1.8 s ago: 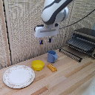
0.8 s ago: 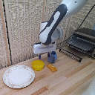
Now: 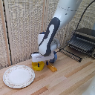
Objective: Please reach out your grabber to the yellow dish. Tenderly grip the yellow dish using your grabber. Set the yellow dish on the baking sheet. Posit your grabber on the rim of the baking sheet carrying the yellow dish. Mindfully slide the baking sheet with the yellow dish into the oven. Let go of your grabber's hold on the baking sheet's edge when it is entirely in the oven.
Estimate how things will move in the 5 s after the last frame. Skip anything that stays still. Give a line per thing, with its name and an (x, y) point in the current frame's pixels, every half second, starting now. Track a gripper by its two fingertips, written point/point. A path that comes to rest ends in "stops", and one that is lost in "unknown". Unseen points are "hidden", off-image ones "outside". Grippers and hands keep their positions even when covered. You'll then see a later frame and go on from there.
yellow dish: (38, 65) (38, 65) (38, 61) (38, 56) (39, 46) (43, 37) (52, 29) (61, 25) (68, 26) (72, 31) (75, 34)
gripper: (47, 64)/(39, 66) (46, 66)/(42, 67) (44, 65)/(43, 65) (45, 55)/(44, 55) (46, 47)/(45, 47) (50, 38)/(49, 38) (59, 30)/(58, 30) (67, 26)/(67, 26) (73, 27)/(73, 27) (78, 33)/(77, 33) (81, 36)/(81, 36)

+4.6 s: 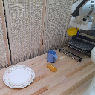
yellow dish: (73, 32) (75, 35) (77, 38) (78, 40) (79, 41) stops
gripper: (78, 34)/(78, 34) (81, 37)/(81, 37) (83, 40)/(82, 40) (84, 42)/(84, 42) (86, 44)/(84, 43) (89, 38)/(83, 37) (88, 30)/(80, 29) (88, 27)/(80, 26) (90, 25)/(81, 25) (90, 25)/(81, 26) (92, 23)/(82, 25)

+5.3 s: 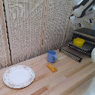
gripper: (92, 22)/(82, 25) (88, 21)/(79, 25) (85, 21)/(77, 26) (85, 20)/(77, 26) (85, 19)/(79, 26) (81, 22)/(76, 29) (74, 30)/(72, 37) (75, 36)/(72, 43) (75, 40)/(72, 47) (78, 42)/(74, 48) (79, 44)/(76, 50)

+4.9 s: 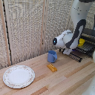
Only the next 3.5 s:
yellow dish: (79, 42) (79, 42) (79, 42) (80, 41) (80, 41) (81, 41) (82, 40) (85, 39)
grey ridged baking sheet: (82, 43) (82, 43) (82, 43) (83, 43) (84, 43) (84, 42) (86, 42) (89, 41)
gripper: (79, 43)/(75, 50) (79, 45)/(76, 51) (76, 48)/(75, 50) (75, 48)/(75, 49) (75, 45)/(75, 45) (76, 45)/(76, 45) (78, 45)/(78, 45) (82, 44)/(82, 44)

